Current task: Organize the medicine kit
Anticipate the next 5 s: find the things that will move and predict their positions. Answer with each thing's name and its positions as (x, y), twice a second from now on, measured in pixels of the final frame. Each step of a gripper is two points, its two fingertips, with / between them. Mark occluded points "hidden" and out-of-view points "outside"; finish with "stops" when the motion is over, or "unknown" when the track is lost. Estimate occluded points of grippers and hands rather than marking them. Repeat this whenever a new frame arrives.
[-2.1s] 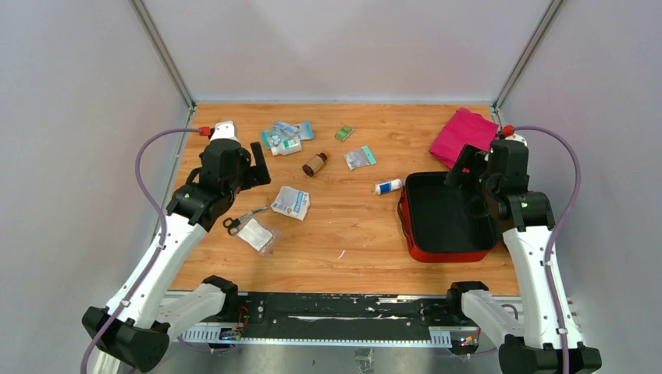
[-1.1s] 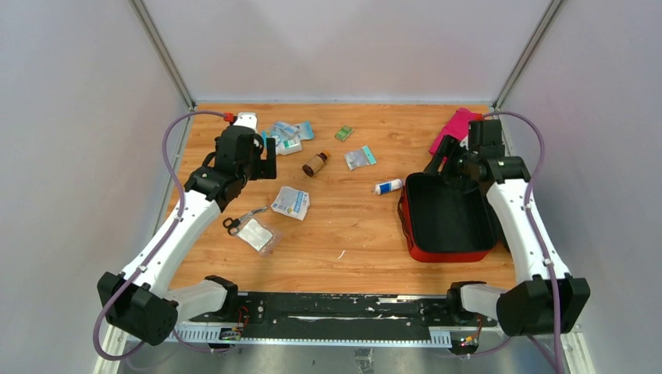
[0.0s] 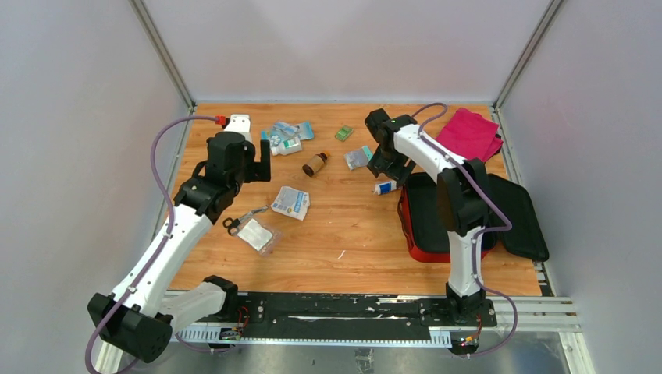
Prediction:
small white and blue tube: (388, 186) (388, 186) (380, 185) (380, 181) (410, 183) (418, 193) (416, 207) stops
robot's right gripper: (379, 176)/(399, 187) (382, 179)/(398, 188) (381, 184)/(384, 186) (373, 178)/(375, 178) (400, 159)/(404, 159) (419, 192)/(426, 191) (411, 199)/(429, 197) (412, 160)/(432, 161) (376, 148)/(392, 149) (344, 159)/(357, 155) (349, 162)/(359, 157)

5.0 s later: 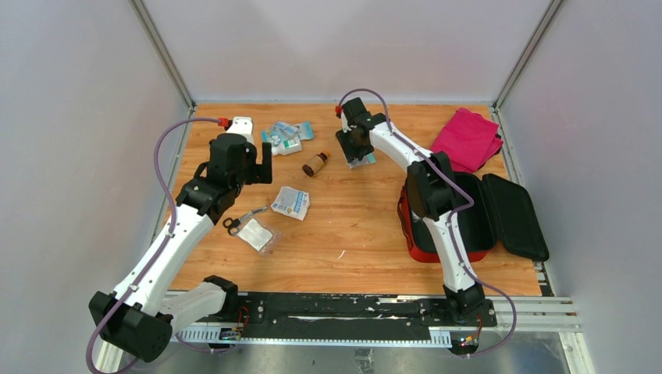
small clear packet with teal edge: (360, 158) (368, 157) (375, 156) (423, 189) (444, 213) (445, 217) (445, 217) hidden (445, 217) stops
white packet with blue print: (291, 202) (291, 202) (291, 202) (291, 202) (291, 202) (291, 202) (291, 202) (291, 202) (291, 202) (344, 195) (399, 187)
robot's left gripper: (233, 164)/(266, 165) (236, 165)/(269, 165) (253, 173)/(284, 170) (257, 173)/(286, 167) (265, 172)/(293, 166) (259, 184)/(287, 177) (248, 201)/(276, 191) (224, 202)/(254, 189) (223, 206)/(253, 194) (224, 206)/(255, 194) (233, 208)/(262, 198)
robot's right gripper: (349, 162)/(359, 157) (355, 159)/(355, 159) (364, 151)/(364, 151) (423, 187)/(423, 187) (434, 202)/(434, 202) (430, 201)/(443, 200) (353, 175)/(368, 169) (298, 188)/(310, 181) (293, 199)/(301, 193) (301, 197)/(301, 197) (370, 176)/(370, 176)

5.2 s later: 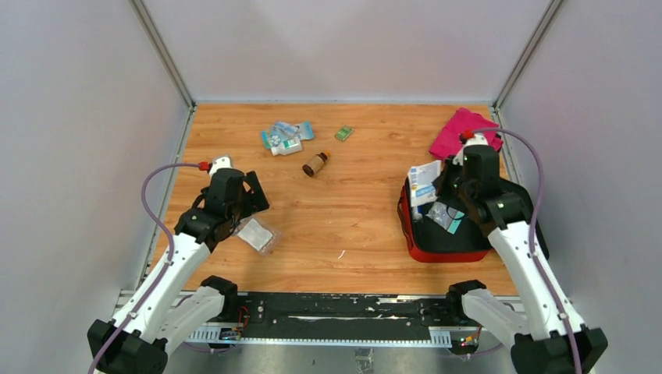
white packet with blue print: (425, 183) (428, 191) (431, 199) (434, 207) stops
clear bag with white gauze pad: (257, 236) (257, 236) (257, 236) (257, 236) (261, 236) (273, 229) (292, 225) stops
robot's left gripper: (233, 207)/(263, 197) (236, 212)/(265, 201) (234, 217)/(263, 206) (237, 229)/(265, 217) (245, 236)/(273, 225) (267, 226)/(295, 222) (283, 206)/(312, 206) (298, 152)/(326, 160) (301, 158)/(324, 171) (305, 158)/(324, 169) (313, 168)/(327, 175)
robot's right gripper: (435, 182)/(435, 182) (455, 199)/(455, 199) (441, 201)/(447, 202) (435, 190)/(449, 192) (394, 191)/(405, 190) (392, 190)/(403, 189) (393, 188)/(404, 188) (394, 192)/(406, 191) (394, 197)/(407, 196) stops

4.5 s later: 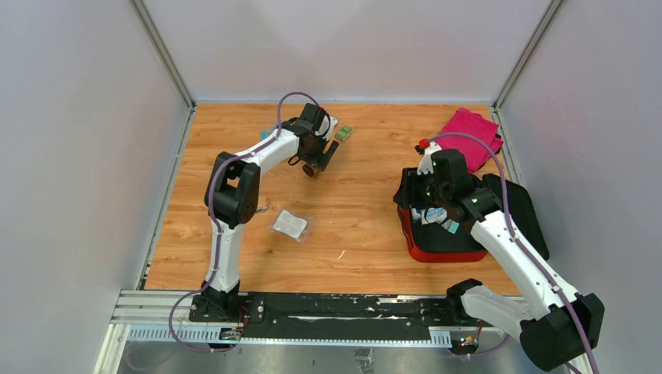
brown medicine bottle: (316, 163) (321, 166) (338, 173) (357, 181) (365, 179) (370, 184) (396, 189) (412, 201) (424, 216) (433, 227) (426, 229)
robot's left gripper: (304, 157)/(324, 168) (312, 167)/(327, 175) (322, 178)/(334, 181) (347, 191)/(358, 194) (357, 187)/(367, 191) (361, 192)/(371, 196) (358, 186)/(377, 194) (332, 179)/(358, 189) (312, 177)/(340, 185) (295, 175)/(325, 181) (279, 165)/(309, 167)
robot's right gripper: (394, 198)/(407, 196) (395, 198)/(408, 196) (401, 190)/(415, 192) (380, 177)/(393, 186) (367, 174)/(377, 187) (359, 177)/(366, 186) (377, 179)/(386, 187) (433, 193)/(448, 197) (427, 221)/(443, 223) (425, 226)/(442, 227) (427, 214)/(448, 216)

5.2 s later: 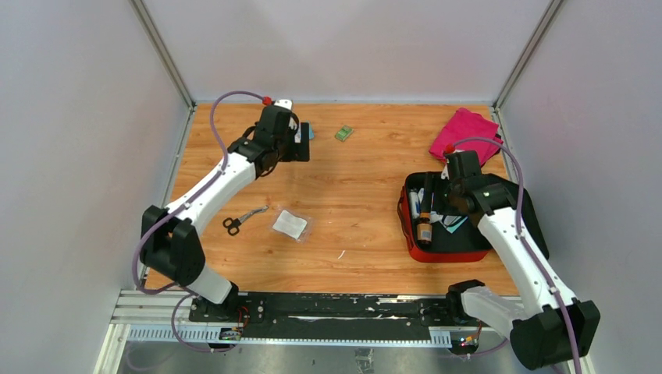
white bottle with green label: hidden (287, 148) (288, 149) (289, 151) (299, 155) (323, 165) (355, 177) (382, 189) (385, 193) (402, 199) (446, 214)
robot's left gripper: (275, 151)/(305, 151) (269, 141)/(296, 140) (277, 132)/(301, 142) (282, 145)/(302, 156) (287, 156)/(302, 163) (317, 167)/(329, 172) (357, 185)/(369, 187) (383, 192)/(392, 195) (386, 197)/(396, 199) (385, 192)/(400, 198) (358, 176)/(380, 184)
robot's right gripper: (423, 206)/(443, 208) (412, 209)/(430, 211) (410, 211)/(428, 212) (408, 212)/(426, 213) (407, 212)/(424, 214) (408, 209)/(424, 212) (394, 183)/(406, 192) (390, 169)/(400, 180) (386, 175)/(393, 183) (401, 179)/(410, 186) (437, 193)/(453, 197)

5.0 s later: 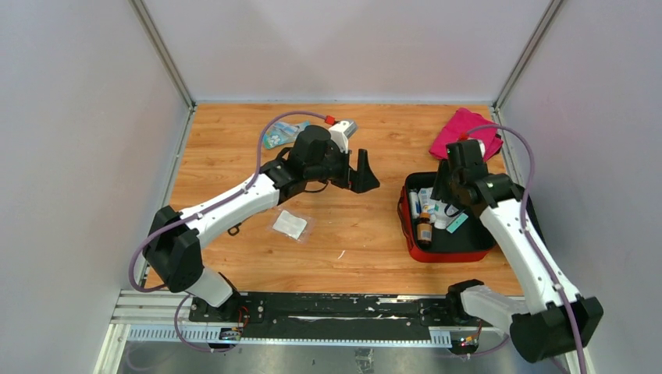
white bottle with green label: (446, 214) (454, 212) (460, 208) (467, 205) (467, 205) hidden hidden hidden hidden hidden hidden
robot's left gripper: (357, 176)/(380, 184) (346, 179)/(370, 187) (335, 179)/(359, 187) (316, 174)/(341, 180) (329, 137)/(355, 146) (329, 124)/(352, 135) (334, 129)/(355, 140) (334, 133)/(354, 142) (337, 130)/(353, 138) (338, 132)/(351, 138) (339, 135)/(348, 139)
robot's right gripper: (438, 193)/(454, 197) (455, 207)/(471, 208) (459, 197)/(473, 196) (452, 184)/(476, 186) (426, 190)/(445, 192) (416, 200)/(434, 202) stops

